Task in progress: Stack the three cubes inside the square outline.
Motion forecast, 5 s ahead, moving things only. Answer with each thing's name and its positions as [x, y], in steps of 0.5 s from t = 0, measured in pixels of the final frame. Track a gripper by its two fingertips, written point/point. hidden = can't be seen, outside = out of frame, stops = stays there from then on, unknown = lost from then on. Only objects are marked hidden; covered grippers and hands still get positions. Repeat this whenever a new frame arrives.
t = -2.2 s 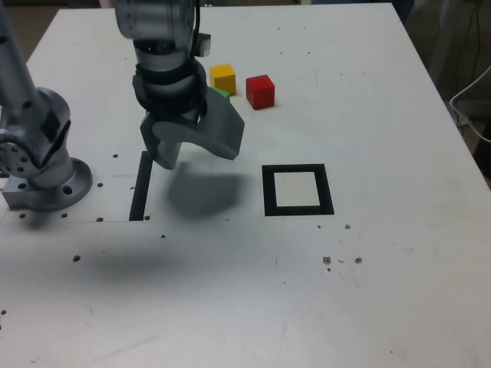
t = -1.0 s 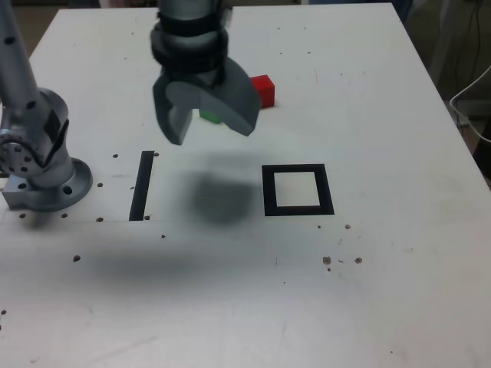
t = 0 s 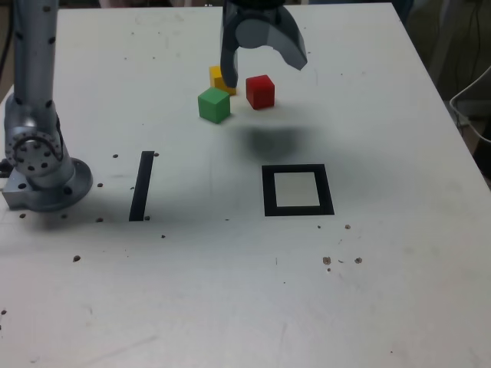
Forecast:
red cube: [260, 92] [260, 92] [260, 92] [260, 92] [263, 92] [266, 92] [267, 95] [267, 117] [279, 157] [290, 174] [292, 177]
gripper: [297, 85]/[236, 79] [299, 84]/[244, 81] [296, 94]/[248, 92] [288, 101]/[246, 98] [271, 103]/[248, 101] [265, 103]/[256, 102] [269, 99]/[259, 98] [262, 129]/[250, 128] [276, 169]/[264, 167] [294, 186]/[280, 185] [307, 192]/[274, 187]

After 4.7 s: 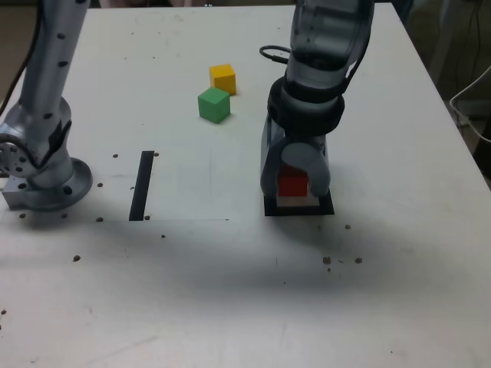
gripper: [299, 190]/[280, 187] [319, 193]/[273, 185] [340, 191]/[276, 180] [334, 179]/[268, 169] [291, 116]/[226, 111] [262, 71]/[202, 66] [240, 59]/[187, 53] [237, 75]/[190, 70] [234, 85]/[199, 81] [234, 90]/[208, 87] [233, 90]/[212, 88]

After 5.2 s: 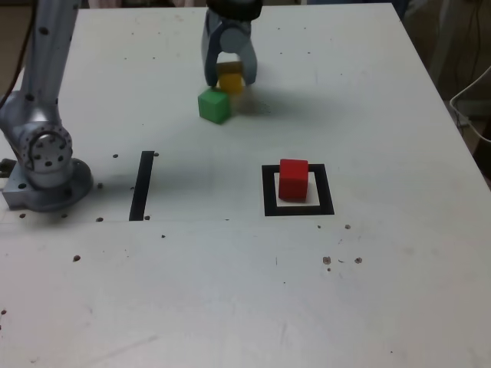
yellow cube: [230, 77] [247, 90] [264, 103] [272, 120] [280, 137] [288, 153] [291, 156] [293, 159] stops
gripper: [240, 87]/[219, 84] [266, 90]/[241, 86] [279, 114]/[252, 107] [292, 142]/[263, 135] [302, 158]/[274, 151] [310, 166]/[274, 156] [327, 173]/[277, 160] [334, 171]/[270, 155] [303, 115]/[236, 105] [250, 81]/[191, 71] [239, 88]/[183, 69]

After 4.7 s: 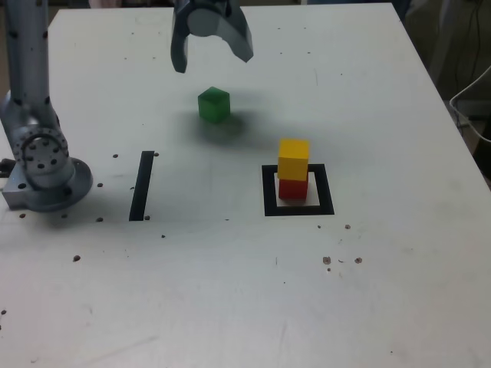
green cube: [214, 105] [214, 105] [214, 105] [212, 105] [210, 105] [215, 98] [245, 66] [252, 76] [266, 100] [282, 127] [289, 126]
gripper: [242, 76]/[185, 64] [240, 92]/[187, 70] [234, 110]/[185, 86] [224, 122]/[190, 104] [204, 119]/[193, 114] [214, 112]/[205, 108] [247, 80]/[236, 77] [253, 90]/[241, 88] [265, 117]/[252, 115] [280, 142]/[267, 139] [288, 141]/[275, 138]

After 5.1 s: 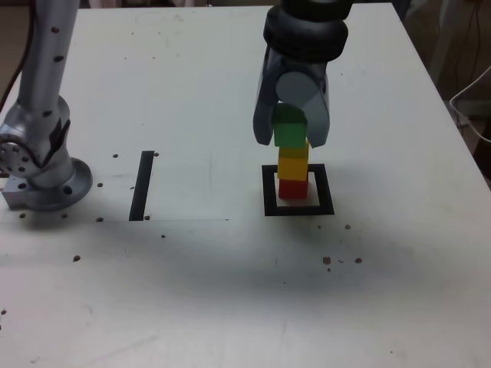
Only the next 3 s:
green cube: [290, 126] [292, 133] [290, 133] [294, 137] stops
gripper: [289, 140]/[276, 138] [293, 148]/[278, 145] [308, 154]/[275, 146] [339, 161]/[273, 145] [343, 153]/[273, 137] [336, 105]/[259, 98] [263, 102]/[187, 93]

